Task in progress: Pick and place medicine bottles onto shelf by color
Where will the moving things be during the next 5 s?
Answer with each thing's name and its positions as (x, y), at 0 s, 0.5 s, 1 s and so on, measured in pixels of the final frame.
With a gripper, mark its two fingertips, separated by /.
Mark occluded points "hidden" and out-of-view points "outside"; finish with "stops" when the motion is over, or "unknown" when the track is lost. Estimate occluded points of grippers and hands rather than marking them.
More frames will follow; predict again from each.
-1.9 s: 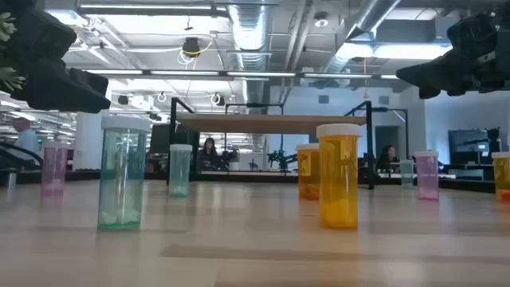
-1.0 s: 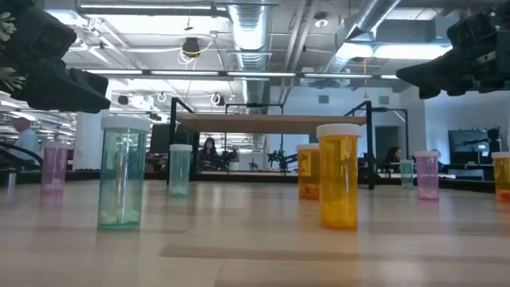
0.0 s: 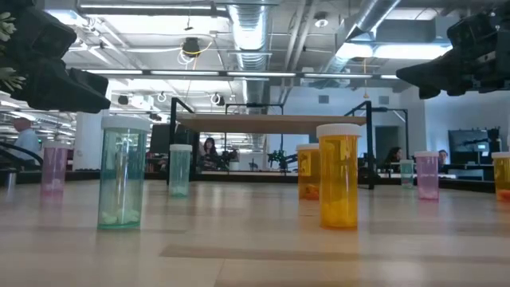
robot's left gripper: (106, 107)/(106, 107) (106, 107)/(106, 107) (106, 107)/(106, 107) (106, 107)/(106, 107) (139, 50)/(139, 50) (134, 71)/(134, 71) (139, 49)/(139, 49) (120, 59)/(120, 59) (114, 76)/(119, 72) (109, 102)/(123, 98) (113, 130)/(129, 126)

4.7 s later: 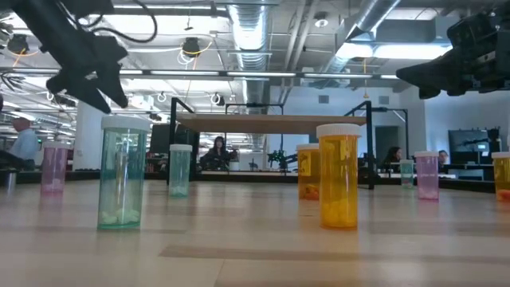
amber pill bottle: hidden hidden hidden hidden hidden hidden hidden hidden hidden (139, 116) (161, 88)
robot's left gripper: (111, 114)/(125, 109) (114, 136)/(130, 134) (116, 156)/(131, 157) (117, 158)/(132, 158) (116, 158)/(129, 158) (118, 158)/(127, 158) (116, 158)/(125, 159) (117, 158)/(124, 159) (125, 139)/(131, 139) (136, 108)/(142, 108) (154, 78)/(161, 76)

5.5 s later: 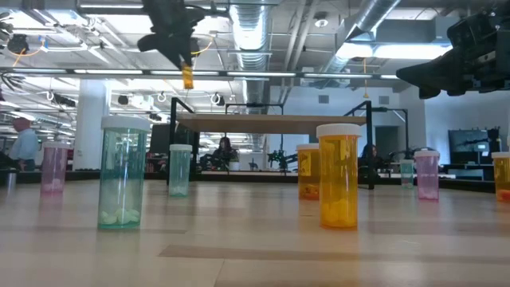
amber pill bottle: (186, 75) (204, 89) (207, 104) (211, 108) stops
robot's left gripper: (183, 70)/(189, 67) (204, 88)/(209, 85) (202, 98)/(207, 96) (206, 103)/(211, 101) (205, 105)/(212, 102) (203, 105)/(210, 103) (203, 105)/(211, 102) (194, 90)/(204, 86) (191, 35)/(197, 24) (181, 37)/(184, 21) (190, 51)/(190, 34)

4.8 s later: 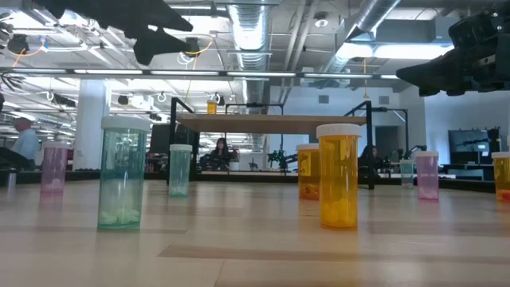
robot's left gripper: (190, 49)/(191, 32) (190, 47)/(187, 30) (191, 36)/(187, 18) (191, 12)/outside (183, 21)/(175, 1) outside outside outside (169, 18)/outside (166, 10)/outside (167, 9)/outside
robot's right gripper: (399, 77)/(397, 77) (399, 76)/(397, 77) (398, 62)/(397, 63) (404, 18)/(403, 20) (381, 7)/(377, 13) (368, 1)/(364, 8) (362, 16)/(358, 22) (362, 15)/(358, 21) (363, 22)/(359, 28) (374, 26)/(371, 32) (368, 34)/(366, 42)

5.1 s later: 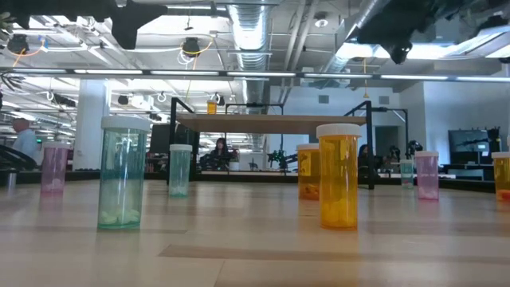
robot's left gripper: (166, 9)/outside (166, 6)/outside outside (163, 6)/outside (143, 76)/(132, 60) (117, 113)/(104, 104) (130, 109)/(128, 109) (144, 90)/(146, 79) (165, 17)/outside (165, 13)/outside (165, 17)/outside
robot's right gripper: (358, 33)/(356, 41) (362, 58)/(361, 64) (364, 58)/(363, 63) (364, 58)/(363, 63) (366, 57)/(365, 63) (369, 58)/(368, 63) (385, 80)/(386, 83) (392, 94)/(397, 98) (403, 110)/(415, 112) (400, 131)/(413, 132) (401, 144)/(413, 145)

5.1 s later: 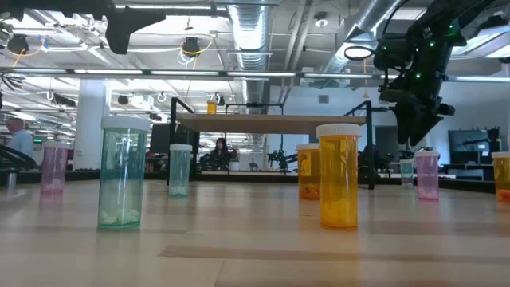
teal pill bottle: (407, 174) (407, 174) (406, 174) (405, 174) (405, 174) (405, 174) (406, 171) (401, 136) (385, 91) (353, 74) (336, 93)
robot's right gripper: (399, 143)/(411, 145) (399, 143)/(412, 145) (399, 159)/(412, 161) (396, 157)/(411, 159) (394, 161)/(407, 162) (394, 167)/(404, 168) (397, 163)/(405, 164) (392, 126)/(400, 128) (377, 83)/(384, 86) (346, 66)/(353, 70) (326, 85)/(332, 88)

